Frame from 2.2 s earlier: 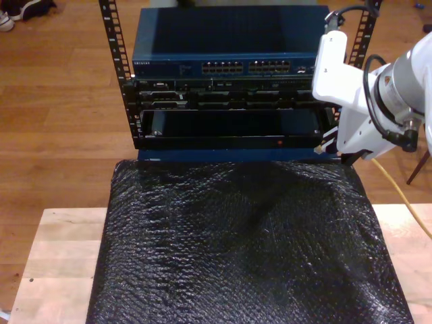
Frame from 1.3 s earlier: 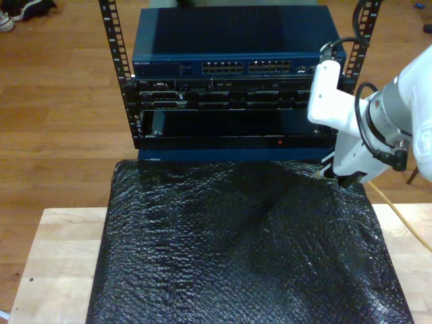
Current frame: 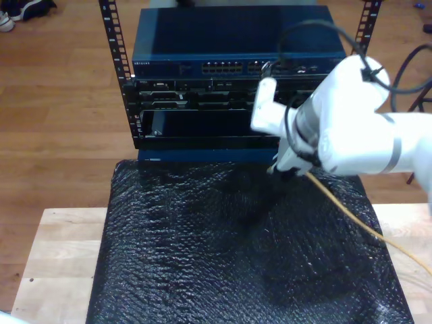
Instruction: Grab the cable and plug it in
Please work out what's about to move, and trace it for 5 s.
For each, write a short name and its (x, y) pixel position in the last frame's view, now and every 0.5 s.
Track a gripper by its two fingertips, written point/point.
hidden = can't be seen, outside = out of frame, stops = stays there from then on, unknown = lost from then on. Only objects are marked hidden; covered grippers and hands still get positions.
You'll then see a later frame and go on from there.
yellow ethernet cable: (355, 218) (352, 215) (358, 215) (359, 215) (357, 213) (356, 206) (358, 199) (360, 192) (363, 189) (361, 192) (357, 191)
robot's right gripper: (284, 165)/(285, 160) (282, 153)/(282, 148) (299, 154)/(300, 149) (282, 166)/(282, 161) (282, 174)/(281, 169) (274, 147)/(274, 142) (284, 120)/(284, 116) (276, 99)/(277, 94) (291, 90)/(292, 86) (286, 97)/(287, 93) (287, 93)/(287, 89)

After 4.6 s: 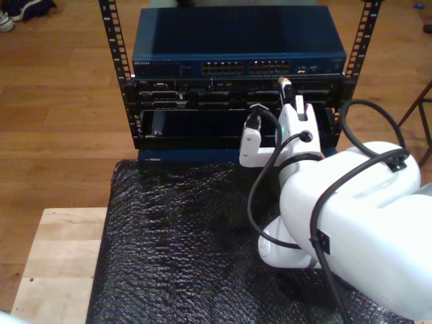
yellow ethernet cable: (361, 192) (356, 191) (353, 189) (352, 190) (347, 190) (347, 189) (355, 190) (360, 188) (359, 186) stops
robot's right gripper: (288, 92)/(289, 88) (286, 90)/(286, 86) (285, 89)/(285, 86) (275, 94)/(276, 90) (264, 91)/(264, 87) (266, 91)/(266, 88) (289, 89)/(289, 85) (294, 85)/(294, 82) (294, 86)/(294, 82) (297, 81)/(298, 77) (293, 81)/(294, 78)

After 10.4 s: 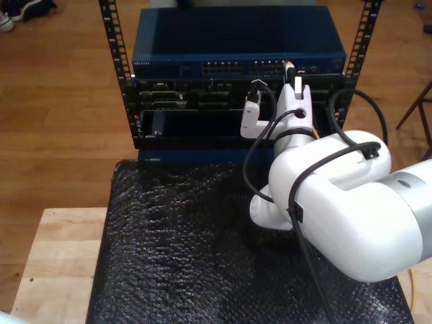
robot's right gripper: (292, 75)/(293, 71) (292, 75)/(293, 71) (291, 74)/(292, 70) (290, 72)/(291, 69) (289, 81)/(291, 72) (296, 90)/(300, 71) (289, 125)/(292, 93) (348, 143)/(343, 103) (429, 163)/(413, 120) outside outside

